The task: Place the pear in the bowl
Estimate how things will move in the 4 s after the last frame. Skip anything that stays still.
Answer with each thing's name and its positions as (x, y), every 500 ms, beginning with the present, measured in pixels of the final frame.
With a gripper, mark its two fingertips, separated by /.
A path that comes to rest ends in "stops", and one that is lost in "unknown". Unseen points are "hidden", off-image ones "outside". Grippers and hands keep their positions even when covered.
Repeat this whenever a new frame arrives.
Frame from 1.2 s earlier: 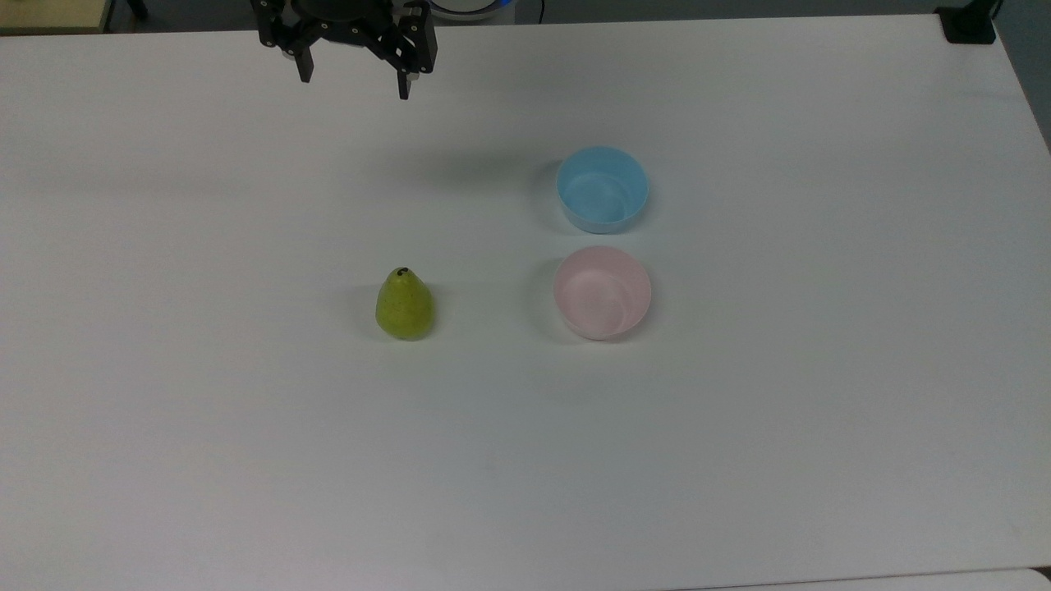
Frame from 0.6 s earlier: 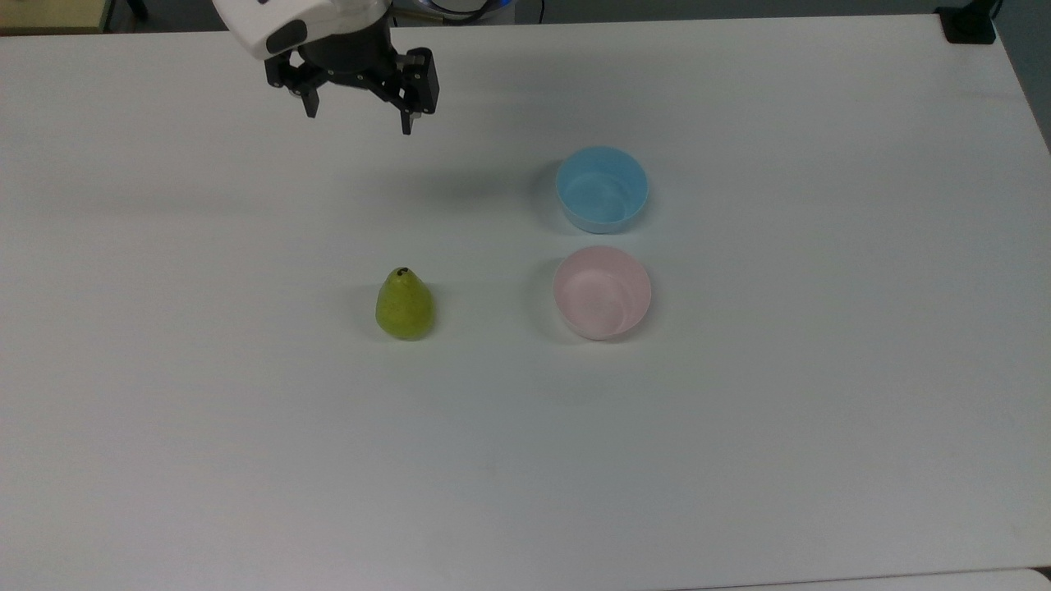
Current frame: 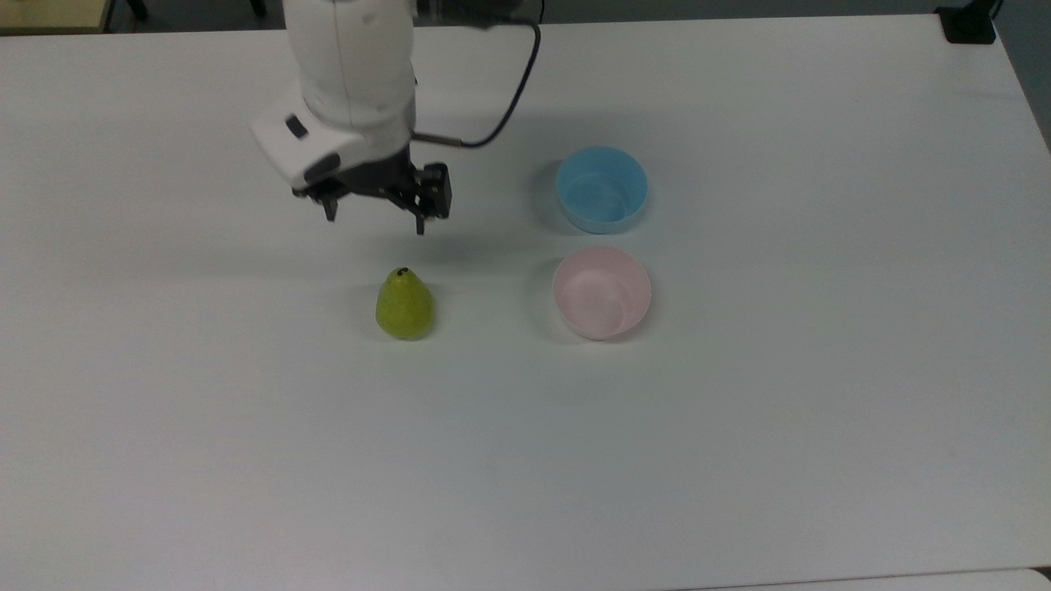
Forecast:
green pear: (404, 305) (404, 305) (402, 307) (417, 298) (519, 261) (606, 269) (610, 292) stops
gripper: (337, 214)/(418, 227) (382, 288)/(455, 295) (383, 301)/(435, 305) (367, 293)/(417, 298) (509, 250)/(561, 247) (586, 264)/(633, 258) (585, 283)/(645, 276) (520, 227)/(604, 225) (343, 124)/(430, 135)

